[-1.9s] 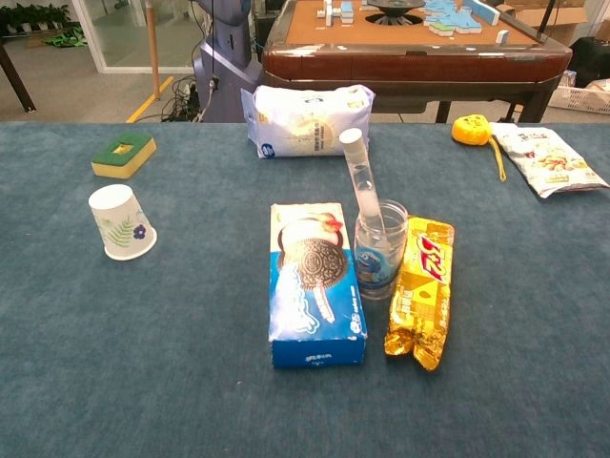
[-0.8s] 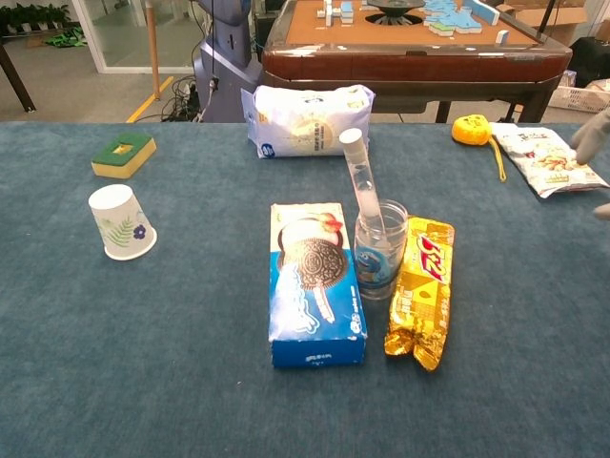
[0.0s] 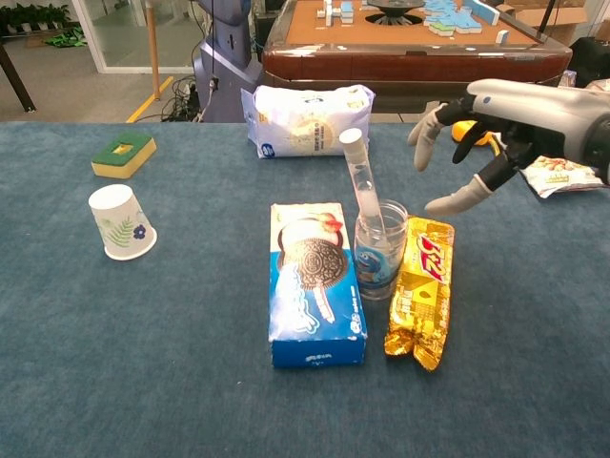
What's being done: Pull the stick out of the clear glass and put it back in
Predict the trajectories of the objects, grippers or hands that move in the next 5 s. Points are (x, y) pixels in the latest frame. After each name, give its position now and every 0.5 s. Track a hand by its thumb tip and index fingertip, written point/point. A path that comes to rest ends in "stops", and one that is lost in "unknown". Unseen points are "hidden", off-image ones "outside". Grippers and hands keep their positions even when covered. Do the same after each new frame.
clear tube stick with white cap: (369, 204) (369, 204) (369, 204) (367, 202) (368, 194) (369, 171) (394, 136) (428, 104) (459, 94) (490, 98) (511, 89)
five-fingered robot hand: (426, 208)/(419, 170) (389, 219)/(384, 181) (377, 215)/(376, 184) (367, 213)/(367, 187) (366, 207)/(365, 181) (366, 188)/(365, 160) (390, 147)/(390, 119) (427, 108)/(431, 79) (457, 101)/(459, 73) (488, 106)/(487, 79) (513, 85)/(513, 61)

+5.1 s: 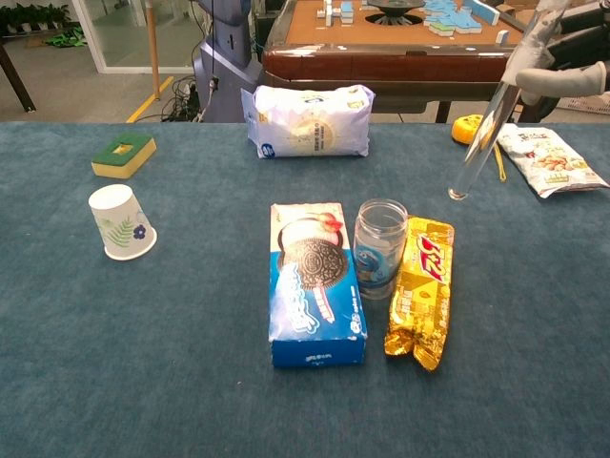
clear tube stick with white cap: (514, 86) (514, 118) (509, 99) (518, 114) (511, 81) (528, 107) (525, 102) (522, 94) (499, 88) (457, 71) (422, 86)
five-fingered robot hand: (517, 78)/(518, 55) (513, 129)/(514, 103) (512, 94)/(514, 70) (517, 121)/(518, 95) (516, 74)/(516, 51) (527, 117)/(527, 92) (523, 111)/(524, 85) (523, 97)/(525, 72) (501, 88)/(504, 63) (461, 66)/(464, 44) (424, 80)/(429, 58)

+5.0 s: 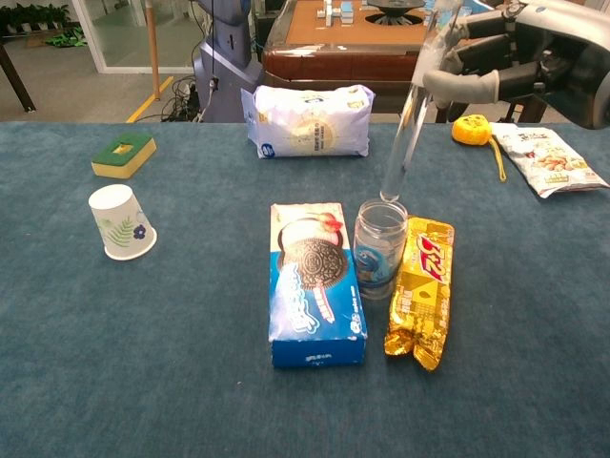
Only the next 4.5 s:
clear tube stick with white cap: (422, 86) (393, 109) (391, 125) (378, 160) (375, 175) (381, 186) (382, 202) (368, 196) stops
five-fingered robot hand: (424, 80)/(429, 58) (392, 107)/(396, 84) (388, 129)/(395, 104) (375, 168)/(383, 143) (372, 184)/(379, 159) (379, 195)/(384, 170) (380, 217)/(403, 198) (386, 212)/(436, 190) (421, 181)/(475, 155) (460, 164)/(517, 134)

